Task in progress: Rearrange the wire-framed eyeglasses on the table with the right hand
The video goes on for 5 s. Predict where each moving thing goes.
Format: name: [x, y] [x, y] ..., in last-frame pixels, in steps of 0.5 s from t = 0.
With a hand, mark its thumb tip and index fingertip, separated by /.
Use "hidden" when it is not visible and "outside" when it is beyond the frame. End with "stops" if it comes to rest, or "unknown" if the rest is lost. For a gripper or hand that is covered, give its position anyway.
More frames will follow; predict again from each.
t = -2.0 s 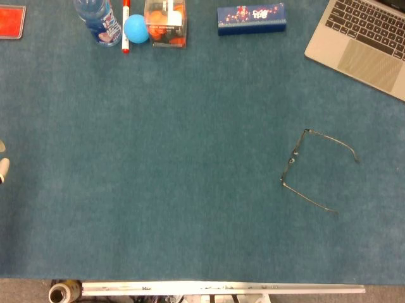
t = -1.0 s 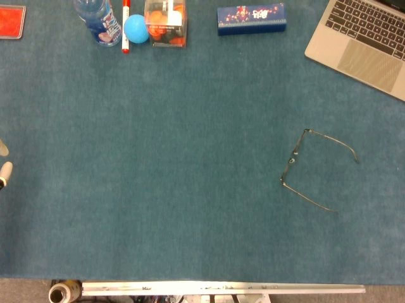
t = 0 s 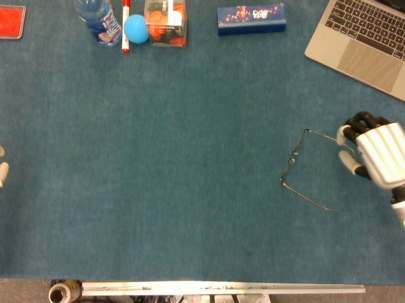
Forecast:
wire-framed eyeglasses: [309, 165] [309, 165] [309, 165] [309, 165] [308, 164] [301, 161] [292, 156] [285, 149] stops
right robot hand: [342, 153]/[340, 142] [333, 146]/[330, 136] [327, 135]/[324, 124] [311, 134]/[307, 126] [304, 134]/[301, 125] [296, 133]/[294, 124] [285, 129]/[282, 119] [271, 122]/[268, 112] [263, 124]/[259, 114] [283, 121]/[280, 111] [308, 108]/[306, 98]

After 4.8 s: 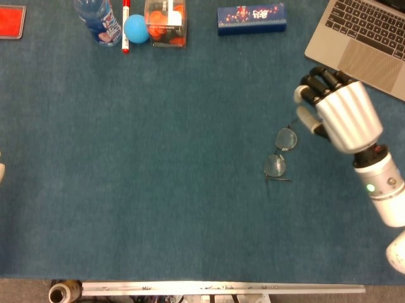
right robot hand: [299, 110]/[297, 100] [320, 105]/[318, 95] [330, 104]/[328, 94] [324, 109]/[321, 97] [323, 107]/[323, 95] [320, 105]/[320, 91] [320, 105]/[318, 89] [314, 110]/[312, 92] [306, 117]/[305, 100] [297, 126]/[297, 109] [291, 136]/[290, 119]

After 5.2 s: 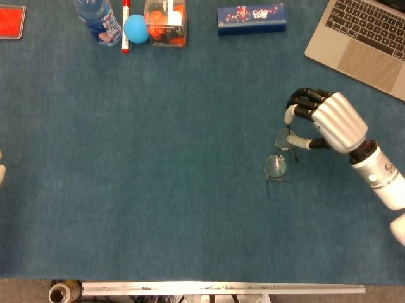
right robot hand: [290, 139]/[288, 121] [285, 145]/[283, 128] [284, 149]/[281, 131] [283, 151]/[281, 134] [283, 151]/[280, 134] [278, 147]/[275, 129] [268, 160]/[266, 142] [267, 176]/[262, 161] [272, 191]/[263, 181] [282, 188]/[273, 178] [283, 186]/[275, 176]

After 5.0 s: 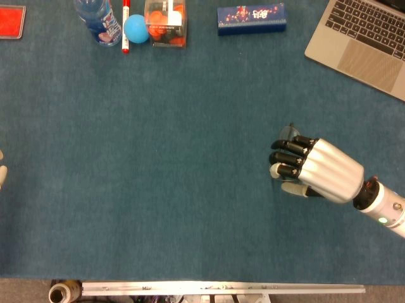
right robot hand: [283, 186]/[275, 175] [290, 179]/[282, 169] [297, 166]/[289, 155] [295, 165]/[287, 152] [287, 164]/[282, 149] [284, 159]/[279, 144] [285, 155]/[280, 140] [288, 152]/[283, 137] [290, 150]/[284, 135] [291, 145]/[285, 129] [294, 141]/[288, 126]

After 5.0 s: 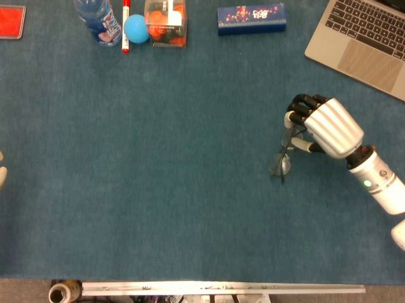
right robot hand: [294, 141]/[288, 126] [295, 141]/[289, 126] [290, 145]/[285, 129] [287, 142]/[282, 126] [287, 140]/[283, 124] [289, 141]/[283, 125] [289, 141]/[285, 126] [289, 139]/[284, 123] [316, 135]/[312, 119] [378, 131]/[377, 112] outside

